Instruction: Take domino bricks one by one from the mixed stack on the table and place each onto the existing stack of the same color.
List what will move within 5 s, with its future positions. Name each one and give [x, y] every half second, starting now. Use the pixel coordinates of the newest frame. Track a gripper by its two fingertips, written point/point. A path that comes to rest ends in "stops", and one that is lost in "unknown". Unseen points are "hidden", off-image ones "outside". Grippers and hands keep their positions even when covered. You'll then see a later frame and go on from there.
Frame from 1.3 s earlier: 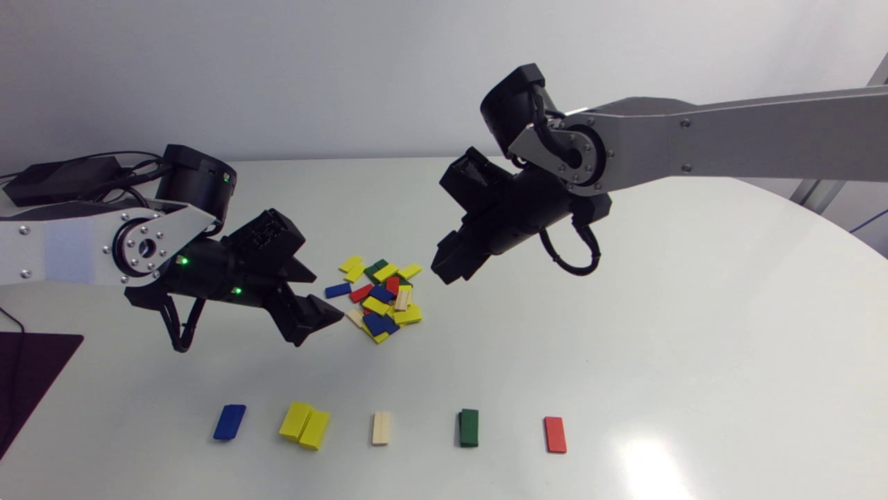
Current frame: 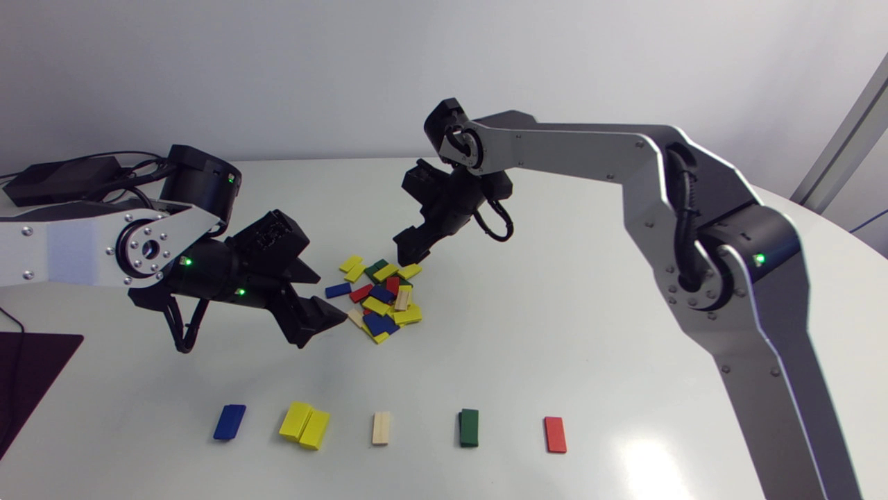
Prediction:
yellow domino brick: [409, 272] [409, 272] hidden [409, 272] [409, 272] [409, 272] [408, 271] [407, 267] [405, 262] [401, 289] hidden
robot's left gripper: [319, 284]/[347, 327] [319, 283]/[347, 326] [319, 282]/[347, 325] [317, 283]/[345, 326] [316, 283]/[344, 326] [316, 283]/[344, 326] [316, 284]/[344, 327] [315, 283]/[343, 327] [325, 282]/[352, 329] [322, 290]/[350, 338] [298, 293]/[329, 337]
robot's right gripper: [399, 268]/[430, 244] [395, 271]/[426, 248] [399, 295]/[430, 273] [391, 286]/[422, 265] [395, 288]/[424, 269] [402, 283]/[419, 272] [404, 282]/[421, 272] [397, 275]/[413, 264] [397, 272]/[415, 260] [392, 311]/[412, 294] [384, 368]/[401, 345]

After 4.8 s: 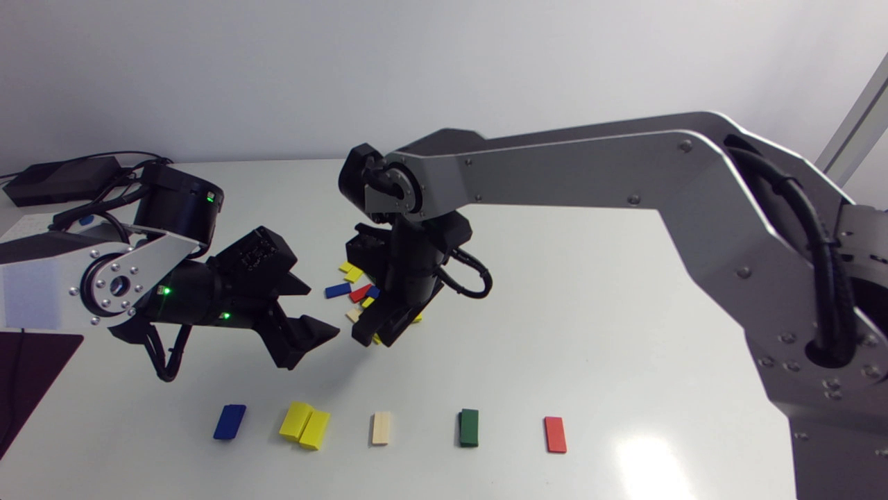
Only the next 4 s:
robot's left gripper: [310, 295]/[339, 342] [283, 288]/[316, 329] [273, 282]/[309, 321] [272, 284]/[308, 323] [272, 280]/[308, 319] [261, 276]/[300, 312] [255, 280]/[294, 315] stops
robot's right gripper: [389, 346]/[407, 326] [365, 382]/[380, 356] [351, 401]/[365, 372] [343, 417]/[354, 386] [333, 427]/[343, 395] [323, 432]/[333, 400] [317, 442]/[327, 409] [319, 450]/[328, 417] [317, 449]/[326, 416]

